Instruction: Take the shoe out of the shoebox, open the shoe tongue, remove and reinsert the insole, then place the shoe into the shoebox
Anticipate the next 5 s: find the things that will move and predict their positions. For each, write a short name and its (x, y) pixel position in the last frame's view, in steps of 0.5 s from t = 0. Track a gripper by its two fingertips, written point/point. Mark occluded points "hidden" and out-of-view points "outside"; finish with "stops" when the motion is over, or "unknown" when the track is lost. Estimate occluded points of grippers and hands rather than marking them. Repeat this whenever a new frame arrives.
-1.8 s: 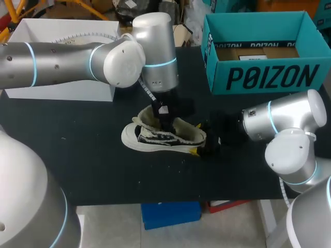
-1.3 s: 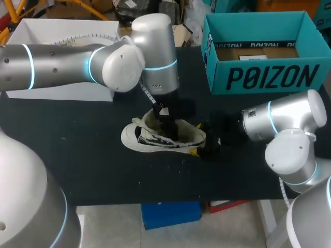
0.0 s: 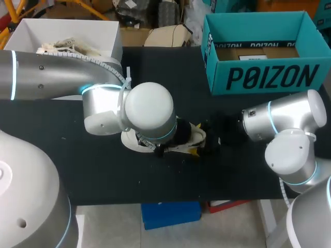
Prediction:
blue and white insole: hidden hidden (170, 136) (170, 135) (174, 133) (176, 132) (178, 133) (178, 132) (178, 131) (180, 132) (185, 127)
robot's left gripper: (167, 137)/(166, 145) (168, 135)/(168, 142) (173, 140)/(173, 141) (173, 132)/(173, 132) (174, 125)/(174, 125) (179, 129)/(178, 133) (183, 127)/(180, 137) (196, 127)/(192, 136) (203, 127)/(200, 136) (197, 131)/(197, 134) (200, 131)/(200, 133)

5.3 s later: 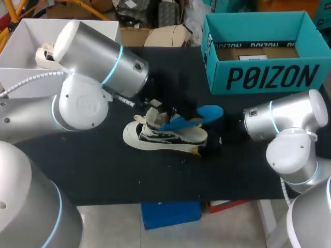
blue and white insole: (189, 119) (186, 100) (185, 82) (190, 75) (195, 67) (199, 60) (204, 53) stops
robot's left gripper: (203, 114)/(203, 117) (202, 73)/(202, 75) (193, 72)/(193, 74) (195, 57)/(194, 58) (195, 45)/(194, 46) (193, 36)/(193, 38) (199, 27)/(198, 28) stops
robot's right gripper: (190, 150)/(194, 133) (190, 151)/(194, 133) (190, 150)/(194, 133) (190, 150)/(194, 133) (190, 151)/(194, 133) (190, 151)/(194, 133) (190, 151)/(194, 133) (202, 151)/(204, 129) (211, 149)/(212, 127) (204, 145)/(202, 122) (194, 145)/(193, 123)

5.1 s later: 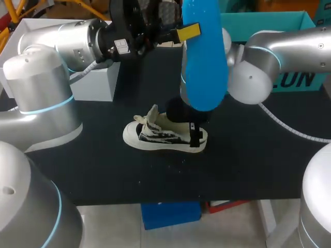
robot's right gripper: (192, 146)/(191, 124) (187, 150)/(187, 128) (185, 149)/(187, 128) (188, 148)/(191, 127) (193, 146)/(197, 126) (194, 150)/(199, 130) (196, 151)/(201, 131) (198, 152)/(202, 132) (203, 144)/(204, 122) (193, 138)/(192, 117) (181, 131)/(180, 120)

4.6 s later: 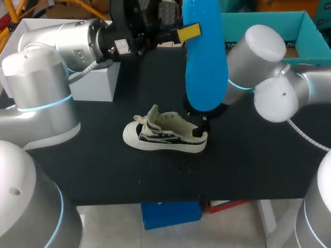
black and white sneaker: (165, 133) (165, 133) (165, 133) (165, 133) (170, 119) (175, 104) (176, 100) (173, 107) (173, 111) (174, 113) (175, 114)
robot's right gripper: (190, 136)/(189, 119) (179, 131)/(179, 121) (174, 132)/(174, 122) (173, 128)/(173, 128) (173, 128)/(173, 128) (181, 101)/(181, 101) (188, 95)/(188, 95) (186, 103)/(186, 103) (186, 116)/(186, 116) (177, 111)/(191, 112) (167, 95)/(193, 103)

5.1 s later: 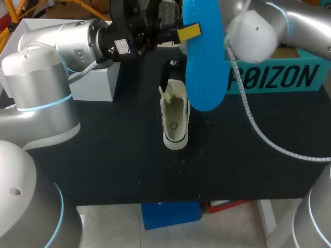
blue and white insole: (205, 51) (205, 51) (205, 51) (205, 53) (200, 67) (194, 75) (200, 98) (201, 121) (185, 142) (181, 150) (177, 155)
robot's left gripper: (199, 26)/(199, 27) (199, 26)/(199, 27) (199, 26)/(199, 27) (199, 26)/(199, 27) (200, 53)/(200, 55) (196, 68)/(195, 71) (199, 75)/(198, 78) (203, 127)/(202, 130) (183, 157)/(182, 160) (181, 164)/(181, 166) (177, 179)/(176, 180)
robot's right gripper: (166, 92)/(192, 100) (171, 87)/(196, 94) (181, 77)/(201, 91) (186, 73)/(199, 91) (189, 73)/(198, 92) stops

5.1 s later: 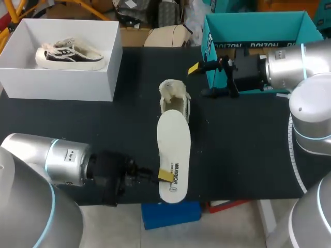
blue and white insole: (174, 156) (160, 139) (155, 120) (157, 115) (159, 110) (160, 106) stops
robot's left gripper: (173, 179)/(173, 180) (161, 161)/(161, 162) (156, 140)/(156, 141) (159, 126)/(159, 127) (160, 125)/(160, 126) (160, 125)/(160, 126) (160, 125)/(160, 126) (160, 125)/(160, 126) (160, 125)/(160, 126) (160, 125)/(160, 126) (146, 119)/(138, 133)
robot's right gripper: (189, 73)/(199, 92) (189, 73)/(199, 92) (189, 73)/(199, 92) (189, 73)/(199, 92) (189, 75)/(198, 94) (176, 88)/(181, 105) (162, 97)/(165, 106) (159, 96)/(160, 103) (162, 96)/(163, 101) (164, 98)/(164, 99) (164, 98)/(164, 99)

